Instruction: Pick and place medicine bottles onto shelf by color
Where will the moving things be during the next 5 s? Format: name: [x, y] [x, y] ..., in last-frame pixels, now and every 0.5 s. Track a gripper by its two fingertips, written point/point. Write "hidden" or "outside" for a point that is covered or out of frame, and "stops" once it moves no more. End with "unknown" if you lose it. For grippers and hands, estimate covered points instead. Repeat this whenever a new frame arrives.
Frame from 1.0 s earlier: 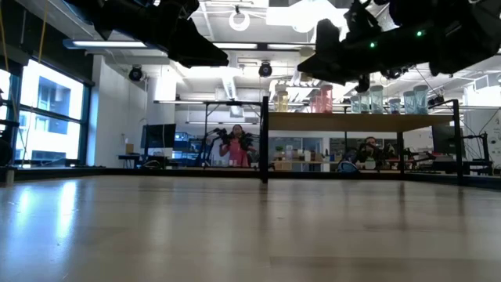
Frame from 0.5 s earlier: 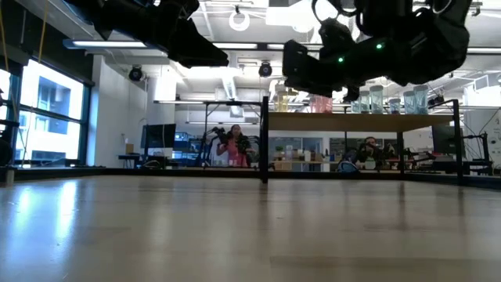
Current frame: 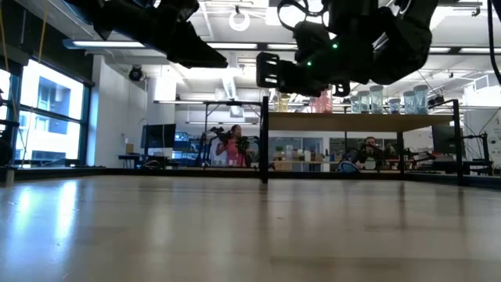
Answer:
yellow medicine bottle: [286, 88] [287, 93] [288, 97] stops
robot's left gripper: [228, 65]/[226, 62] [226, 69]/[224, 66] [226, 69]/[224, 67] [225, 70]/[223, 68] [225, 70]/[223, 68] [225, 70]/[223, 68] [226, 69]/[224, 67] [226, 69]/[224, 67] [226, 69]/[224, 67] [209, 45]/[206, 40] [181, 45]/[175, 36]
robot's right gripper: [278, 88]/[285, 89] [282, 101]/[289, 102] [283, 104]/[290, 105] [280, 104]/[292, 105] [279, 99]/[291, 99] [280, 99]/[295, 97] [280, 93]/[296, 91] [278, 85]/[293, 84] [277, 70]/[292, 70] [285, 26]/[300, 25] [328, 3]/[341, 5]

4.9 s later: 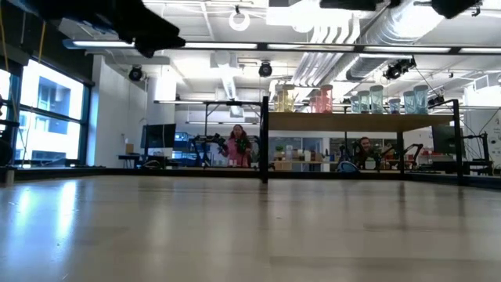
robot's left gripper: [187, 42]/[181, 33] [161, 61]/[153, 52] [149, 69]/[140, 60] [143, 69]/[133, 59] [139, 57]/[129, 45] [139, 59]/[130, 49] stops
robot's right gripper: [316, 5]/[330, 5] [358, 0]/[364, 10] [375, 12]/[372, 21] [383, 35]/[377, 42] [392, 57]/[385, 67] [399, 74]/[390, 83] [394, 81]/[389, 87] stops

